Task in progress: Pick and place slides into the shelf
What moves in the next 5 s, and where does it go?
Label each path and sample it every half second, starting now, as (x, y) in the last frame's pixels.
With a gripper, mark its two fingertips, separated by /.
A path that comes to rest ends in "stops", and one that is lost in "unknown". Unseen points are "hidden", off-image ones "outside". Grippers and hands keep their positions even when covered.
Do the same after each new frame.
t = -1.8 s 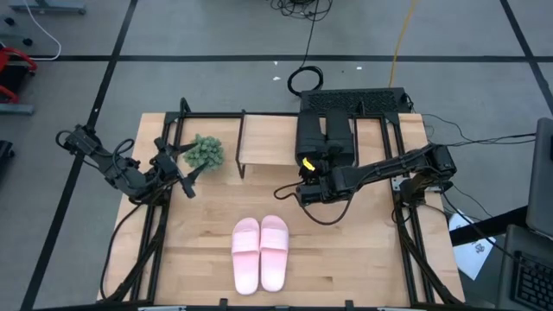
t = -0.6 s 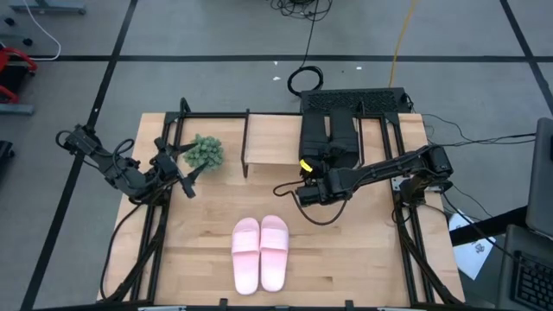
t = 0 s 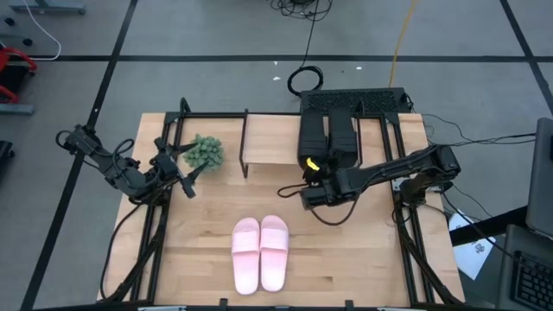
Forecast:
robot's left gripper: (199, 144)/(209, 161) (199, 144)/(209, 161) (206, 154)/(214, 173) (223, 192)/(224, 212) (231, 208)/(233, 226) (233, 234)/(233, 256) (214, 233)/(217, 253) (206, 240)/(210, 259) stops
robot's right gripper: (319, 162)/(322, 155) (318, 165)/(322, 158) (302, 198)/(303, 192) (301, 240)/(302, 234) (297, 245)/(296, 239) (293, 276)/(292, 269) (278, 266)/(279, 260) (277, 262)/(277, 256) (277, 255)/(278, 249) (276, 250)/(276, 244) (274, 246)/(275, 240)

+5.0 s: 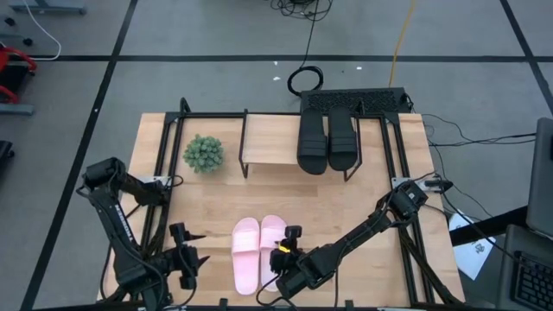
pink slide: (274, 253) (274, 253) (274, 252) (273, 249) (273, 242) (273, 217) (274, 171) (278, 147) (280, 143) stops
robot's right gripper: (274, 246)/(275, 240) (276, 247)/(277, 242) (279, 241)/(279, 236) (276, 237)/(277, 236) (276, 231)/(276, 230) (274, 209)/(274, 209) (281, 153)/(281, 153) (282, 127)/(282, 127) (284, 127)/(284, 126) (287, 129)/(287, 129) (292, 130)/(292, 130)

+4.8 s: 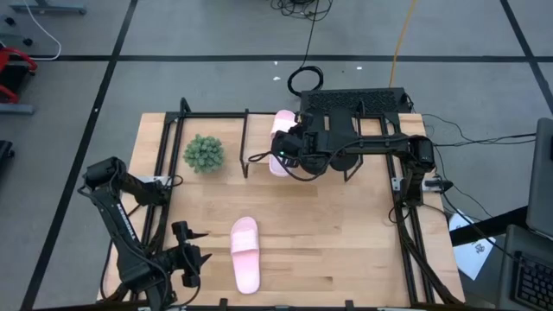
robot's left gripper: (208, 234)/(211, 253) (208, 234)/(211, 253) (208, 234)/(211, 253) (208, 234)/(211, 253) (208, 234)/(211, 253) (220, 242)/(223, 262) (241, 256)/(242, 276) (245, 253)/(247, 272) (245, 241)/(249, 259) (241, 229)/(246, 246) (237, 221)/(242, 234)
robot's right gripper: (290, 129)/(290, 129) (293, 130)/(293, 130) (294, 131)/(294, 130) (292, 136)/(293, 132) (292, 138)/(294, 131) (284, 164)/(286, 156) (297, 180)/(298, 172) (302, 193)/(304, 184) (305, 201)/(306, 192) stops

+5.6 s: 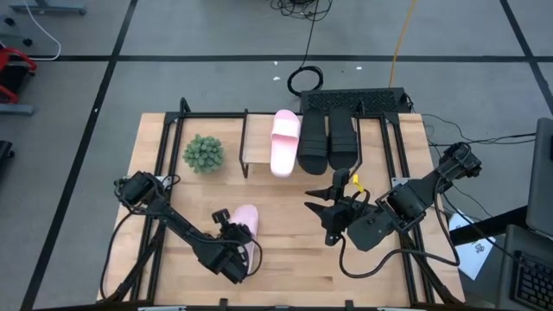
pink slide: (284, 143) (284, 143) (284, 143) (285, 142) (286, 139) (286, 139) (286, 139) (285, 139) (281, 136) (276, 134) (273, 134)
pink slide: (243, 242) (248, 215) (253, 165) (259, 142) (258, 135) (256, 131) (260, 130) (260, 131) (256, 128) (250, 125) (247, 122)
black slide: (313, 141) (313, 141) (313, 141) (313, 140) (314, 139) (314, 139) (314, 139) (313, 139) (309, 136) (303, 134) (301, 134)
black slide: (342, 138) (342, 138) (342, 138) (343, 138) (343, 136) (343, 136) (343, 136) (342, 136) (338, 134) (333, 131) (330, 130)
wooden shelf with black frame: (301, 141) (301, 141) (301, 141) (301, 139) (302, 137) (302, 137) (302, 137) (301, 137) (297, 135) (292, 134) (289, 133)
robot's left gripper: (240, 224)/(241, 225) (244, 203)/(244, 203) (248, 142)/(248, 142) (254, 125)/(254, 125) (252, 121)/(252, 121) (247, 114)/(247, 114) (252, 113)/(252, 113) (250, 117)/(250, 117) (245, 114)/(245, 114) (240, 112)/(240, 112) (236, 106)/(236, 106)

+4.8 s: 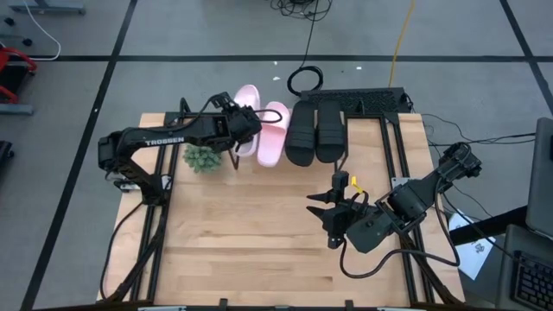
robot's left gripper: (237, 106)/(237, 106) (237, 109)/(237, 109) (242, 113)/(242, 113) (243, 115)/(243, 115) (242, 112)/(243, 115) (244, 106)/(247, 112) (244, 108)/(246, 114) (245, 112)/(248, 118) (243, 115)/(246, 121) (244, 118)/(247, 124) (242, 117)/(248, 131)

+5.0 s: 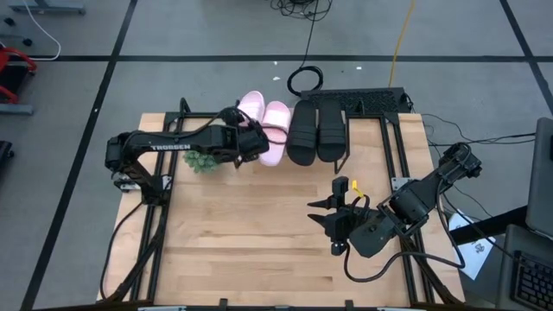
robot's left gripper: (242, 117)/(248, 131) (242, 96)/(251, 110) (246, 80)/(256, 92) (250, 89)/(259, 100) (247, 94)/(257, 104) (248, 98)/(258, 107) (243, 100)/(253, 110) (237, 125)/(246, 136) (237, 138)/(246, 150) (234, 121)/(244, 132) (235, 98)/(246, 109)
robot's right gripper: (308, 214)/(308, 205) (308, 214)/(308, 205) (309, 213)/(309, 204) (309, 213)/(309, 204) (308, 214)/(308, 205) (307, 216)/(307, 207) (305, 217)/(305, 208) (306, 220)/(306, 211) (309, 226)/(309, 217) (310, 223)/(310, 213) (318, 212)/(319, 202)

